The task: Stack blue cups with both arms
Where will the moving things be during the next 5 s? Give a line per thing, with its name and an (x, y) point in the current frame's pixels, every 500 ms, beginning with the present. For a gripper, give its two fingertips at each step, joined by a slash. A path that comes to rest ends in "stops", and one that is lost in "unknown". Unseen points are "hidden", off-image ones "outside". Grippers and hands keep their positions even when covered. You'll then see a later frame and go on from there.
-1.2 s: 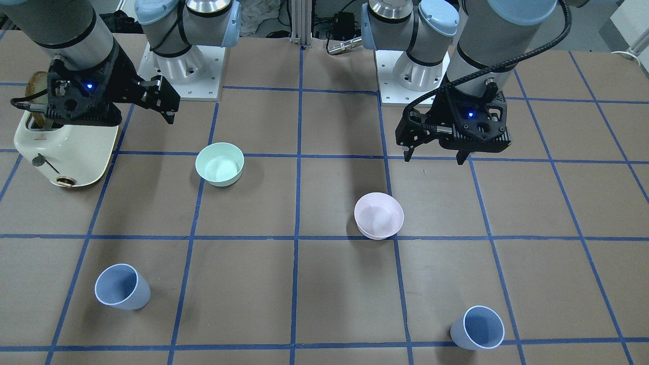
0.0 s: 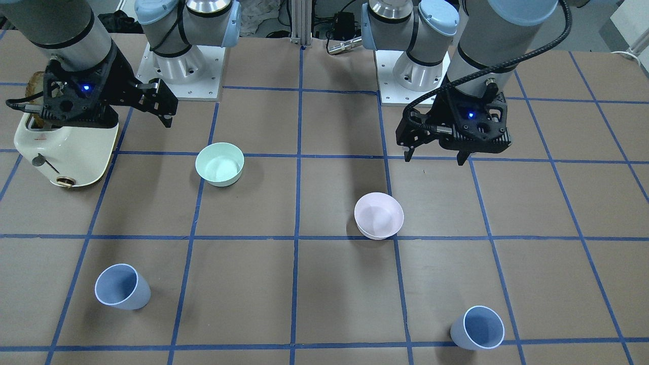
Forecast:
blue cup: (123, 287) (123, 287) (123, 287) (123, 287) (123, 287) (123, 287) (123, 287) (122, 287) (113, 285) (104, 283) (173, 256)
blue cup: (478, 328) (478, 328) (478, 328) (478, 328) (478, 328) (474, 327) (397, 295) (329, 265) (313, 250) (298, 234) (297, 233)
robot's left gripper: (456, 163)/(408, 159) (459, 176)/(410, 173) (472, 260)/(422, 254) (489, 309)/(445, 304) (479, 322)/(442, 319) (457, 324)/(453, 323) (394, 309)/(392, 308) (307, 253)/(306, 253) (286, 227)/(284, 227) (297, 230)/(273, 224) (353, 206)/(309, 196)
robot's right gripper: (168, 124)/(119, 121) (168, 124)/(118, 122) (160, 129)/(110, 127) (116, 174)/(66, 166) (98, 244)/(50, 236) (100, 273)/(55, 266) (114, 271)/(73, 265) (124, 275)/(90, 270) (114, 278)/(106, 277) (91, 283)/(89, 283) (125, 258)/(123, 257)

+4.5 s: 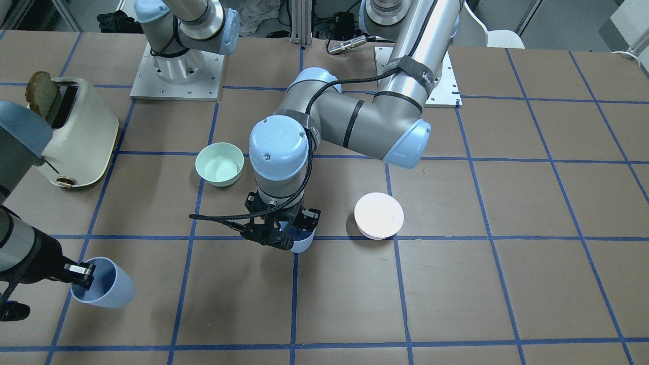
blue cup: (103, 283) (179, 254) (254, 225) (309, 203) (306, 204) (303, 206) (300, 210) (298, 215) stops
robot's left gripper: (299, 230)/(272, 223) (359, 202)/(314, 191) (423, 158)/(375, 151) (464, 162)/(415, 160) (466, 152)/(418, 150) stops
robot's right gripper: (90, 282)/(88, 282) (132, 255)/(130, 254) (252, 218)/(250, 218) (293, 197)/(290, 197) (289, 199)/(287, 199) (285, 200)/(283, 200) (285, 201)/(282, 200) (296, 208)/(264, 201) (236, 218)/(191, 206) (188, 187)/(140, 175) (167, 162)/(116, 155)

